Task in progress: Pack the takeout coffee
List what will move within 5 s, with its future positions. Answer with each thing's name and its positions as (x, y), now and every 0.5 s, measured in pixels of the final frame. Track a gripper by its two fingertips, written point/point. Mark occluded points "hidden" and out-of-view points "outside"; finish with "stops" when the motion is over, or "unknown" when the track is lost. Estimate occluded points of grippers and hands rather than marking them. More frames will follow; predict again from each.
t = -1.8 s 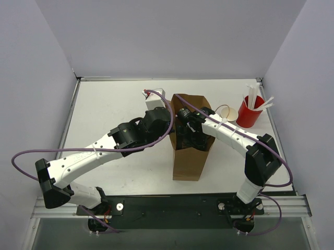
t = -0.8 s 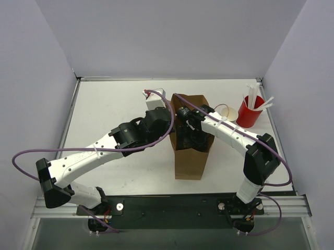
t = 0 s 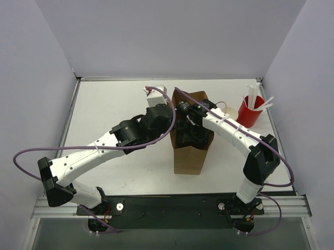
right gripper: (179, 140)/(198, 140) (179, 138)/(198, 138) (180, 137)/(199, 137) (180, 136)/(199, 136) (180, 134)/(200, 134) (181, 134)/(201, 134) (181, 133)/(201, 133) (180, 134)/(200, 134) stops

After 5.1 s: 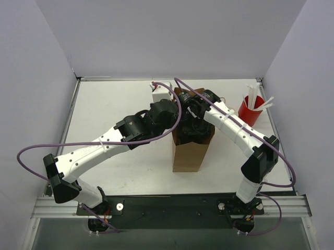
coffee cup with black lid: (188, 138) (188, 137) (188, 134) (189, 131) (190, 127) (190, 127) (190, 137) (188, 142) hidden hidden hidden
right gripper: (178, 134)/(198, 134) (178, 133)/(198, 133) (178, 130)/(199, 130) (179, 126)/(200, 126) (180, 121)/(201, 123) (180, 121)/(202, 123) (180, 133)/(199, 133) (178, 140)/(197, 139) stops

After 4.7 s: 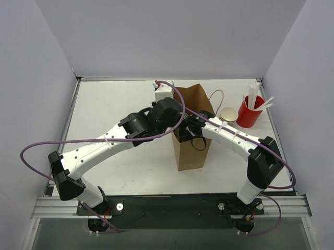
right gripper: (179, 142)/(196, 141) (179, 141)/(196, 140) (179, 141)/(196, 140) (179, 141)/(196, 140) (179, 141)/(197, 140) (179, 140)/(199, 140) (182, 140)/(201, 140) (182, 139)/(202, 139) (182, 139)/(202, 139) (183, 137)/(203, 137) (184, 133)/(204, 133)

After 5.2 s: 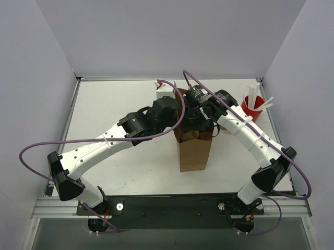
white wrapped straw: (253, 101) (253, 101) (253, 101) hidden hidden hidden hidden hidden hidden hidden (264, 70)
left gripper: (174, 113)/(176, 114) (174, 113)/(177, 113) (174, 111)/(176, 112) (174, 111)/(177, 111) (174, 108)/(177, 109) (172, 105)/(178, 106) (169, 100)/(179, 102) (165, 98)/(176, 99) (162, 95)/(172, 97) (158, 95)/(169, 97) (155, 94)/(165, 96)
right gripper: (184, 131)/(205, 131) (186, 124)/(206, 126) (188, 110)/(208, 112) (218, 96)/(234, 104) (227, 109)/(241, 116) (234, 103)/(246, 112) (233, 94)/(246, 103) (238, 96)/(247, 102) (242, 96)/(249, 98) (249, 88)/(254, 88) (255, 81)/(258, 78)

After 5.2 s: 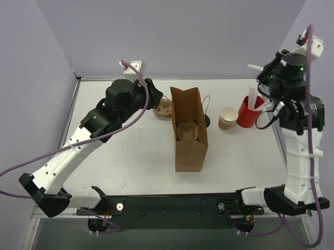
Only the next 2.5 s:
white wrapped straw: (264, 70) (225, 70) (202, 98) (198, 114) (194, 130) (192, 136)
left gripper: (153, 94)/(163, 96) (148, 92)/(158, 95) (146, 92)/(156, 94) (143, 96)/(153, 101) (140, 100)/(150, 108) (137, 106)/(148, 116)
right gripper: (258, 78)/(260, 73) (240, 72)/(241, 71) (217, 93)/(219, 96) (220, 95)/(228, 100) (223, 96)/(237, 104) (223, 101)/(239, 108)

